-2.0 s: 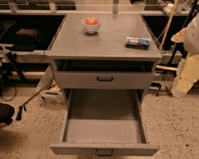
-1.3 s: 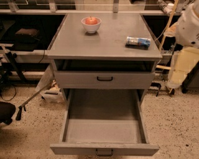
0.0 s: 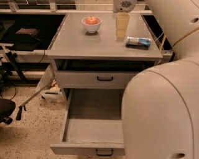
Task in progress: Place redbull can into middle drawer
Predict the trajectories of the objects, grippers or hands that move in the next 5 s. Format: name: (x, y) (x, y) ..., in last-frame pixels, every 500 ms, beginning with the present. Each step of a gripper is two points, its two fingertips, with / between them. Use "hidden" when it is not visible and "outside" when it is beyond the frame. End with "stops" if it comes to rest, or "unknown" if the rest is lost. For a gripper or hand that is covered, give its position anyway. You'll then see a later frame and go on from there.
robot gripper with yellow fingers: (120, 40)/(120, 33) (122, 40)/(122, 33) (134, 43)/(134, 35) (143, 47)/(142, 38) (142, 48)/(141, 40) (140, 50)/(140, 41) (136, 52)/(136, 43) (133, 56)/(133, 45) (131, 59)/(131, 48) stops

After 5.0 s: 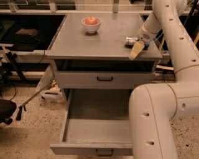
blue and silver Red Bull can: (137, 43) (135, 46) (134, 48) (138, 44) (149, 34) (165, 48) (181, 63) (179, 60) (179, 50) (176, 47) (166, 49)
robot gripper with yellow fingers: (131, 59)/(132, 48) (131, 57)/(132, 48) (132, 57)/(132, 49) (135, 53)/(136, 45) (146, 41)/(145, 34) (160, 55)/(159, 49) (174, 70)/(172, 63) (172, 66)/(170, 60) (171, 57)/(170, 52) (168, 53)/(167, 48) (160, 55)/(159, 50)

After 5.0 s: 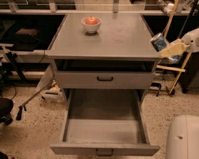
blue and silver Red Bull can: (166, 49) (163, 59) (159, 60) (158, 63) (157, 65) (154, 73) (148, 90) (146, 95) (143, 101) (140, 103) (135, 108)
robot gripper with yellow fingers: (160, 55)/(159, 50) (157, 64)/(156, 59) (153, 64)/(152, 59) (152, 67)/(151, 62) (151, 69)/(150, 64) (148, 77)/(147, 72) (141, 94)/(141, 89) (139, 100)/(139, 95) (136, 105)/(137, 100) (134, 107)/(134, 103) (129, 112)/(130, 107)

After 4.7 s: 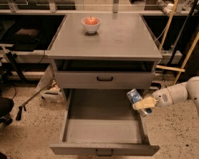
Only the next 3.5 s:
blue and silver Red Bull can: (139, 103) (133, 110) (127, 118) (127, 119) (125, 119) stops
robot gripper with yellow fingers: (133, 107)/(134, 102) (127, 114)/(128, 110) (122, 122)/(123, 118) (121, 123)/(122, 119) (119, 122)/(120, 118) (118, 121)/(119, 117) (118, 121)/(119, 117) (119, 121)/(119, 116)

